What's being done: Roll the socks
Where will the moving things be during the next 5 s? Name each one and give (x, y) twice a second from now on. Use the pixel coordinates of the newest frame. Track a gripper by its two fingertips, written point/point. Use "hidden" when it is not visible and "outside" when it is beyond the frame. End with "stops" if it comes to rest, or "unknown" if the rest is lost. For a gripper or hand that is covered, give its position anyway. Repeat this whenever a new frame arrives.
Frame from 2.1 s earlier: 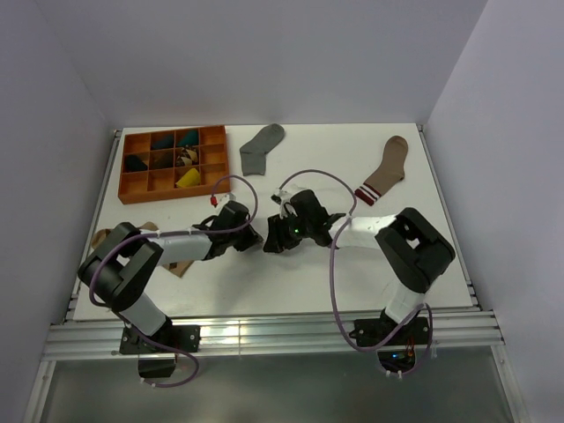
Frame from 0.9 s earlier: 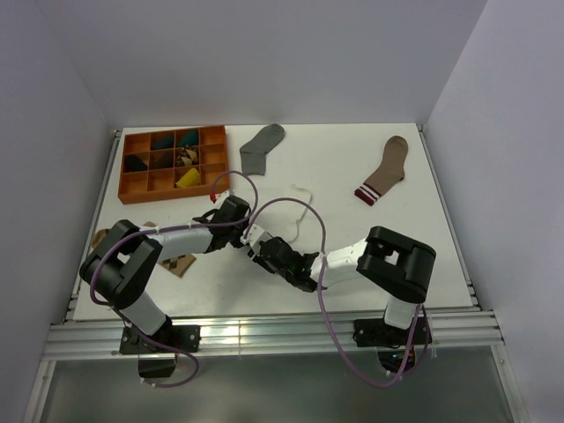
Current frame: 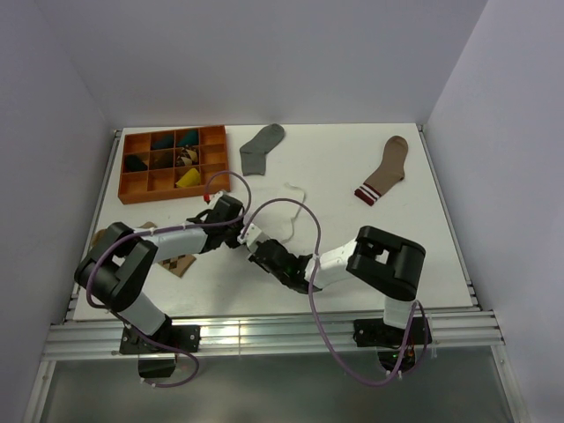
robot's left gripper: (250, 237)/(251, 236) (240, 232)/(253, 223) (238, 237)/(250, 227) (248, 240)/(257, 233) (252, 235)/(254, 235) (254, 235)/(257, 232) (254, 233)/(260, 228) (254, 234)/(260, 229) (256, 228)/(261, 224) stops
robot's right gripper: (262, 249)/(262, 249) (267, 243)/(267, 243) (272, 242)/(272, 242) stops

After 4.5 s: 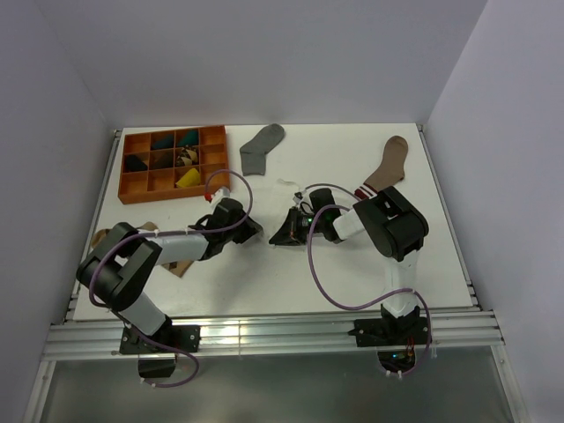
white sock: (275, 215) (274, 214) (274, 212) (272, 211) (271, 211) (271, 212) (267, 212) (261, 218) stops
robot's left gripper: (257, 229)/(260, 227) (259, 229)/(261, 227) (261, 228)/(262, 227) (261, 228)/(262, 226) (261, 228)/(263, 227) (261, 227)/(262, 226) (253, 226)/(258, 222) (233, 226)/(242, 219) (232, 237)/(238, 232) (233, 248)/(244, 238) (234, 247)/(242, 239)
robot's right gripper: (271, 242)/(271, 242) (273, 240)/(273, 240) (278, 228)/(284, 227) (271, 241)/(277, 235) (275, 243)/(280, 236) (272, 238)/(276, 233) (266, 239)/(266, 239) (258, 249)/(258, 249) stops

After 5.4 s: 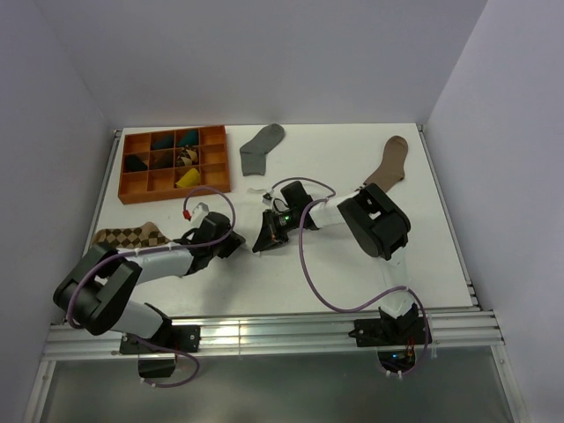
robot's left gripper: (239, 242)/(243, 238) (243, 239)/(245, 237) (243, 238)/(245, 237) (244, 239)/(246, 238) (246, 239)/(248, 238) (246, 238)/(248, 237) (233, 236)/(242, 230) (237, 240)/(245, 232) (243, 242)/(251, 235) (250, 240)/(255, 235) (254, 237)/(254, 237)
robot's right gripper: (255, 251)/(255, 251) (259, 241)/(265, 240) (259, 250)/(267, 241) (253, 247)/(260, 236) (253, 254)/(259, 244) (256, 248)/(256, 248) (256, 247)/(256, 247) (259, 248)/(259, 248) (260, 249)/(260, 249) (261, 248)/(261, 248) (265, 241)/(271, 241)

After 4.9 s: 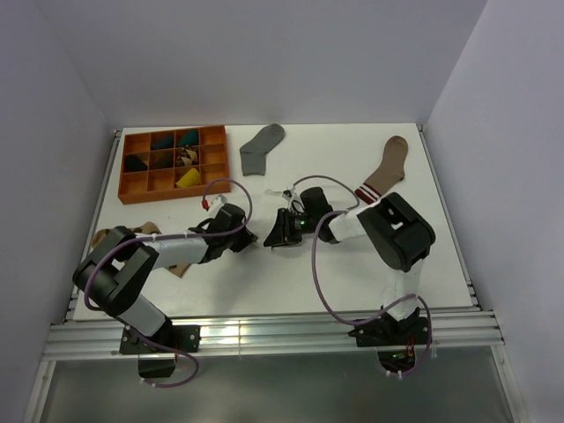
robot's left gripper: (254, 238)/(254, 237) (253, 238)/(253, 237) (253, 238)/(253, 237) (253, 238)/(254, 237) (254, 238)/(255, 238) (254, 238)/(255, 237) (255, 238)/(255, 237) (251, 239)/(256, 236) (239, 241)/(254, 230) (244, 240)/(256, 230) (248, 241)/(258, 232)
robot's right gripper: (264, 243)/(268, 244) (261, 244)/(269, 236) (260, 250)/(268, 239) (259, 256)/(265, 246) (260, 259)/(265, 252) (256, 256)/(266, 245) (259, 252)/(262, 249) (261, 249)/(261, 249) (265, 247)/(265, 247) stops

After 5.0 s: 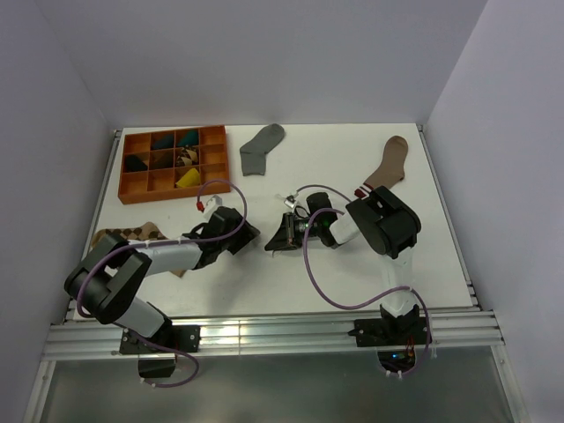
robot's left gripper: (247, 240)/(258, 231) (251, 242)/(260, 235) (258, 237)/(258, 237) (257, 236)/(258, 235) (256, 236)/(256, 236) (256, 236)/(257, 236) (257, 236)/(258, 236) (257, 236)/(258, 236) (257, 236)/(258, 235) (258, 236)/(259, 235) (237, 237)/(250, 228)
robot's right gripper: (267, 248)/(267, 248) (267, 248)/(267, 248) (269, 245)/(270, 245) (264, 234)/(273, 227) (264, 248)/(273, 238) (262, 255)/(269, 244) (261, 253)/(269, 243) (261, 253)/(268, 242) (261, 253)/(268, 244) (263, 249)/(265, 247) (259, 248)/(260, 247)

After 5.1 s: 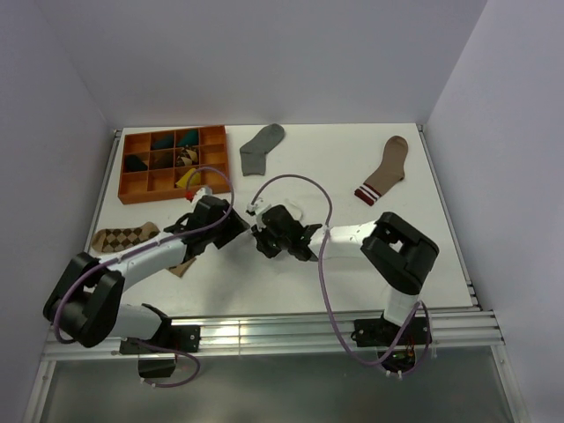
robot's left gripper: (234, 236)/(248, 225) (234, 240)/(247, 229) (245, 240)/(257, 231) (249, 236)/(257, 229) (256, 231)/(256, 231) stops
robot's right gripper: (259, 247)/(260, 246) (266, 245)/(267, 245) (266, 245)/(267, 245) (266, 245)/(266, 245) (268, 243)/(269, 243) (262, 238)/(272, 230) (262, 250)/(271, 237) (256, 249)/(265, 237) (265, 248)/(275, 236) (259, 252)/(268, 240) (257, 256)/(265, 244)

